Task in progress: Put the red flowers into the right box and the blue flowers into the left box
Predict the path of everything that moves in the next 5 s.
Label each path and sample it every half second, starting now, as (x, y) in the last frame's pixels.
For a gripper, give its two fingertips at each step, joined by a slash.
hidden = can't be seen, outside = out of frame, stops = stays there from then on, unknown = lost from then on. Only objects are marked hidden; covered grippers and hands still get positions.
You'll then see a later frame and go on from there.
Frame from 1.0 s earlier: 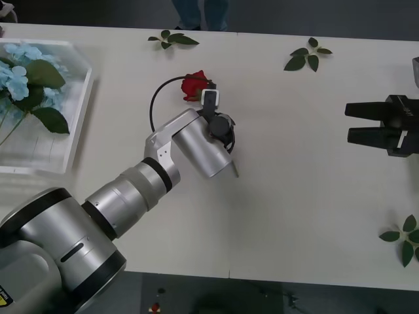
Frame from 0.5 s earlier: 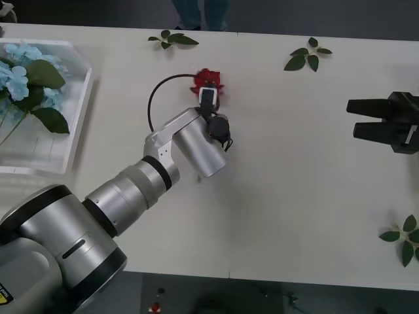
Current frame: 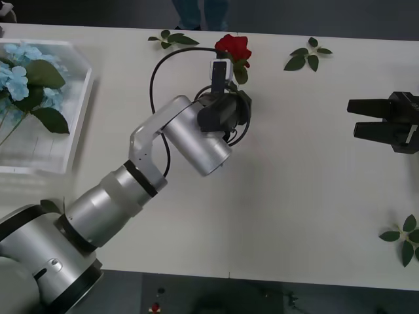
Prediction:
red rose: (230, 94) (200, 71) (238, 65) (276, 60) (267, 61) (260, 62) (279, 63) (299, 65) (311, 69) (314, 68) (318, 67)
robot's left gripper: (234, 100)/(234, 100) (203, 81)/(203, 81) (210, 38)/(209, 38) (282, 32)/(282, 32) (275, 68)/(275, 68) (267, 60)/(267, 60) (284, 53)/(284, 53) (311, 52)/(310, 52) (322, 66)/(321, 66) (320, 67)/(320, 67) (312, 59)/(301, 60)
robot's right gripper: (356, 126)/(349, 106) (356, 126)/(349, 105) (356, 126)/(349, 105) (367, 123)/(350, 107) (346, 138)/(327, 123) (330, 144)/(310, 127) (312, 144)/(294, 127) (290, 143)/(277, 129) (277, 140)/(269, 130) (273, 135)/(273, 135) (275, 132)/(275, 131)

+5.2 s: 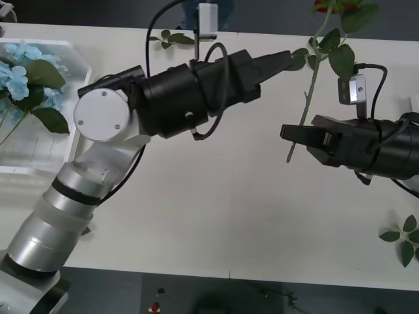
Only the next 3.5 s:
red rose: (321, 67) hidden hidden hidden hidden hidden hidden (405, 140)
robot's left gripper: (288, 55)/(273, 58) (168, 63)/(163, 67) (152, 87)/(140, 89) (209, 76)/(195, 75) (188, 119)/(176, 110) (181, 117)/(170, 105) (178, 111)/(167, 102) (178, 110)/(168, 102)
robot's right gripper: (282, 129)/(282, 129) (402, 100)/(402, 100) outside outside outside outside outside (351, 118)/(359, 94)

